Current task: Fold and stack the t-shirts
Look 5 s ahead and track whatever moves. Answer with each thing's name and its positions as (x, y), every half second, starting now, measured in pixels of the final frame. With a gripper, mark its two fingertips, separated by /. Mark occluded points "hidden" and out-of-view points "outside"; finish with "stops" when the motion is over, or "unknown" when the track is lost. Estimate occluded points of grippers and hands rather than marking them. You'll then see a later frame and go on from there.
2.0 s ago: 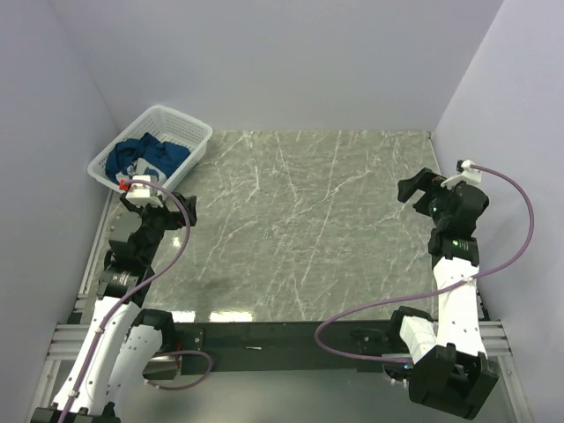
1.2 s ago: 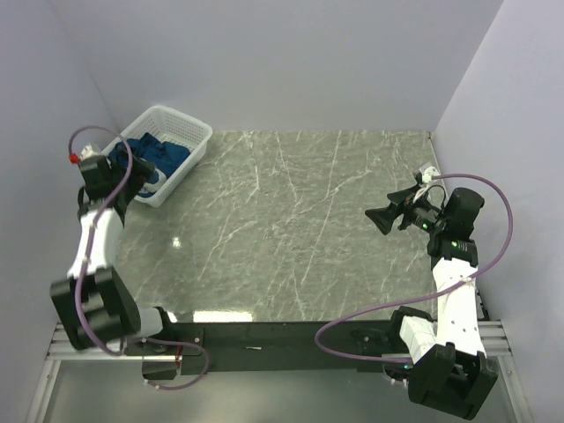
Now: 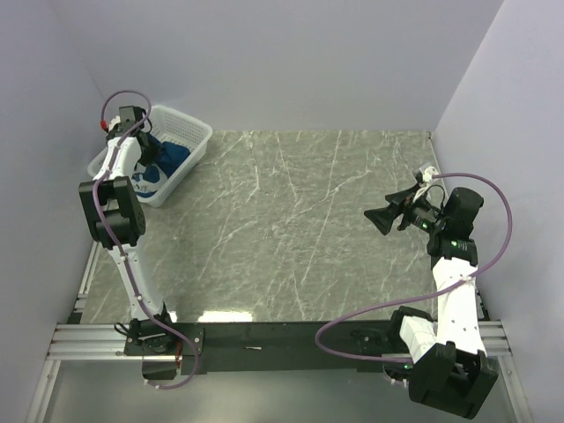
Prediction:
blue t-shirt with cartoon print: (152, 165) (179, 116) (213, 104) (257, 148) (284, 182) (287, 200) (289, 219) (290, 223) (290, 223) (291, 223) (300, 225)
robot's left gripper: (155, 161)/(155, 161) (144, 83)/(144, 83) (174, 10)/(174, 10) (259, 84)/(259, 84) (267, 137)/(283, 137) (205, 173)/(238, 176) (186, 198)/(220, 203) (190, 201)/(222, 206) (191, 201)/(223, 207) (191, 201)/(224, 207) (202, 201)/(234, 211)
robot's right gripper: (365, 210)/(384, 197) (365, 210)/(384, 197) (365, 210)/(384, 197) (366, 210)/(385, 196) (366, 210)/(385, 197) (364, 216)/(382, 200) (359, 225)/(374, 208) (342, 234)/(354, 216) (317, 240)/(328, 228) (310, 236)/(310, 236) (343, 220)/(343, 220)

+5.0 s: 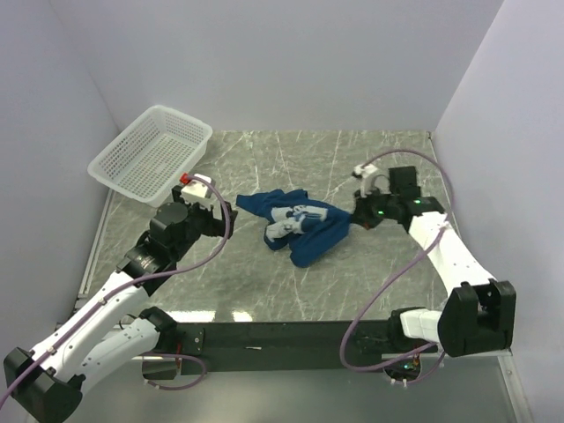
blue t-shirt with cartoon print: (300, 225) (334, 229) (331, 229) (332, 230) (336, 222) (344, 206) (329, 234) (307, 258) (302, 266) (299, 276) (297, 281)
robot's left gripper: (205, 201)/(236, 211) (255, 196)/(279, 203) (302, 186)/(319, 187) (327, 201)/(328, 201) (309, 180)/(309, 180) (286, 173)/(286, 173) (260, 195)/(260, 195) (242, 234)/(242, 234) (237, 239)/(237, 239) (228, 261)/(243, 254) (264, 256)/(283, 254)
robot's right gripper: (350, 219)/(350, 219) (404, 233)/(404, 233) (401, 234)/(401, 234) (397, 235)/(397, 235) (400, 206)/(400, 206) (422, 147)/(422, 147) (417, 130)/(417, 130) (338, 181)/(338, 181) (333, 205)/(333, 205) (345, 298)/(345, 298) (337, 293)/(337, 293)

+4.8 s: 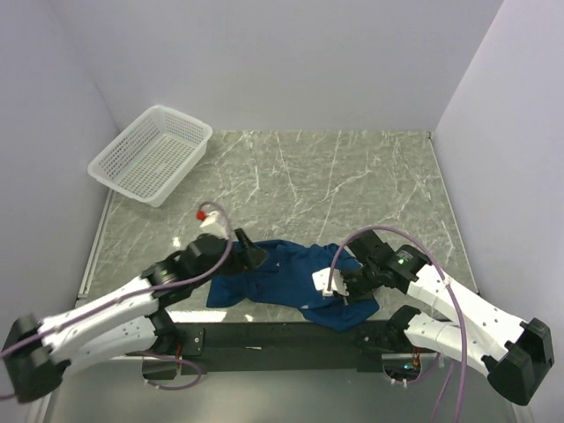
blue t-shirt with cartoon print: (297, 281) (297, 281) (297, 281) (297, 281) (297, 281) (298, 281) (298, 280) (301, 278) (306, 267) (308, 255) (310, 255)
robot's left gripper: (247, 258)/(267, 253) (269, 255)/(289, 253) (277, 239)/(294, 249) (290, 242)/(298, 250) (292, 248)/(292, 248) (278, 245)/(278, 245) (271, 241)/(271, 241) (268, 242)/(268, 242) (255, 218)/(255, 218) (238, 197)/(238, 197) (224, 217)/(224, 217)
robot's right gripper: (340, 298)/(340, 298) (337, 290)/(337, 290) (335, 288)/(335, 288) (336, 286)/(336, 286) (348, 275)/(348, 269) (358, 273)/(363, 263) (358, 278)/(363, 270) (363, 266)/(363, 266) (382, 227)/(382, 227) (400, 199)/(400, 199) (403, 205)/(403, 205)

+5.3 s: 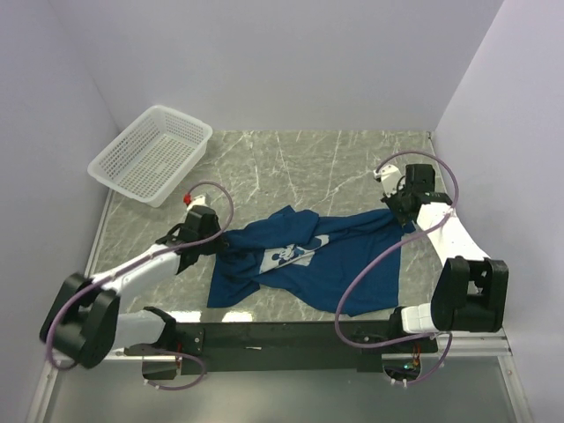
blue t-shirt with cartoon print: (312, 258) (312, 258) (312, 258) (309, 254) (306, 250) (310, 229) (312, 219) (312, 219) (310, 218) stops
robot's left gripper: (226, 241)/(226, 241) (238, 206)/(255, 202) (274, 209)/(291, 209) (285, 216)/(286, 216) (272, 187)/(272, 187) (247, 136)/(250, 135) (222, 151)/(241, 145) (216, 259)/(229, 248) (220, 268)/(233, 256) (217, 261)/(230, 249) (216, 254)/(229, 243)
robot's right gripper: (400, 215)/(400, 215) (398, 223)/(398, 223) (395, 225)/(395, 225) (394, 226)/(394, 226) (395, 220)/(395, 220) (402, 164)/(403, 164) (387, 197)/(402, 188) (382, 285)/(383, 269) (377, 279)/(378, 270) (363, 239)/(364, 236) (352, 227)/(358, 216)

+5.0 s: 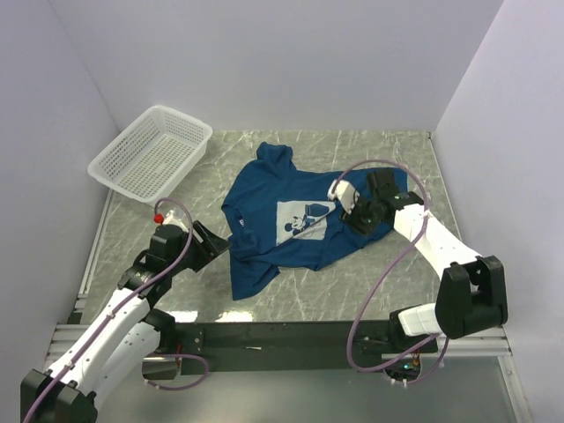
blue t-shirt with cartoon print: (308, 215) (308, 215) (308, 215) (308, 215) (310, 217) (315, 221) (320, 229) (323, 236) (324, 240) stops
robot's left gripper: (216, 254)/(230, 243) (218, 262)/(231, 251) (219, 262)/(232, 251) (220, 262)/(233, 251) (223, 269)/(236, 258) (239, 278)/(250, 271) (251, 282)/(251, 282) (239, 288)/(240, 288) (226, 240)/(248, 233) (248, 177)/(266, 172) (259, 176)/(271, 174)
robot's right gripper: (352, 231)/(358, 220) (356, 247)/(361, 238) (359, 244)/(361, 241) (361, 235)/(362, 234) (381, 243)/(381, 243) (407, 286)/(407, 286) (420, 288)/(420, 288) (436, 292)/(436, 292) (415, 250)/(425, 237) (383, 234)/(392, 229) (383, 230)/(392, 225)

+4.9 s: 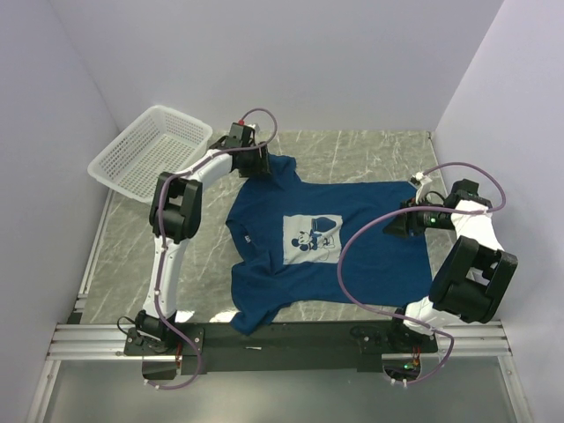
robot's left gripper: (257, 176)/(272, 174) (263, 174)/(263, 174) (254, 240)/(263, 240) (231, 219)/(246, 214) (246, 217)/(256, 210) (246, 215)/(256, 208) (245, 214)/(254, 208) (252, 199)/(253, 199) (244, 210)/(252, 205) (244, 216)/(252, 211) (250, 206)/(250, 206)

